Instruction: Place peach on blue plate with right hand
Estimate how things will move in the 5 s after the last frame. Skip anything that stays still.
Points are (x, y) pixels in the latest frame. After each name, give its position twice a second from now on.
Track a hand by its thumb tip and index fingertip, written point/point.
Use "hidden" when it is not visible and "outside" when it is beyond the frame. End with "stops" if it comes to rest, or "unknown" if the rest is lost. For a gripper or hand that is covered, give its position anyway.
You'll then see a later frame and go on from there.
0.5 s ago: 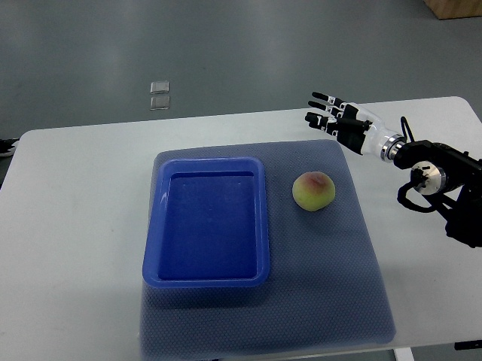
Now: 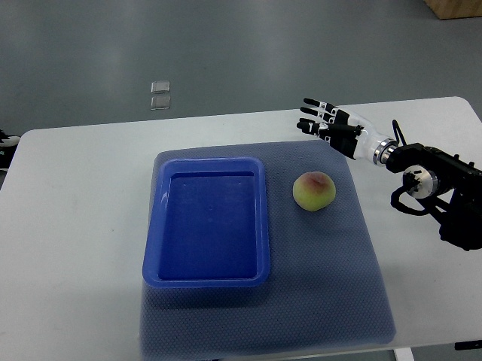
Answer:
yellow-red peach: (314, 191) (314, 191) (314, 191) (314, 191) (314, 191) (314, 191) (314, 191) (313, 191) (308, 176) (281, 159) (226, 178)
white and black five-fingered robot hand: (298, 126)/(304, 100) (299, 135)/(299, 102) (299, 144)/(294, 104) (299, 153)/(289, 106) (310, 201)/(279, 156) (319, 212)/(285, 170) (324, 211)/(292, 174) (321, 209)/(293, 176) (315, 193)/(288, 162) (291, 176)/(259, 147) (242, 193)/(202, 169)

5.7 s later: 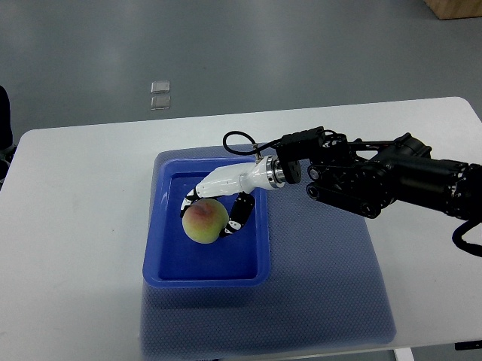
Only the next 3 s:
yellow-red peach: (205, 221) (206, 228) stops
white and black five-fingered robot hand: (221, 235)/(182, 214) (222, 241)/(183, 221) (224, 238)/(172, 207) (198, 184)/(155, 133) (233, 165)/(208, 122) (269, 147)/(260, 110) (304, 129)/(313, 99)

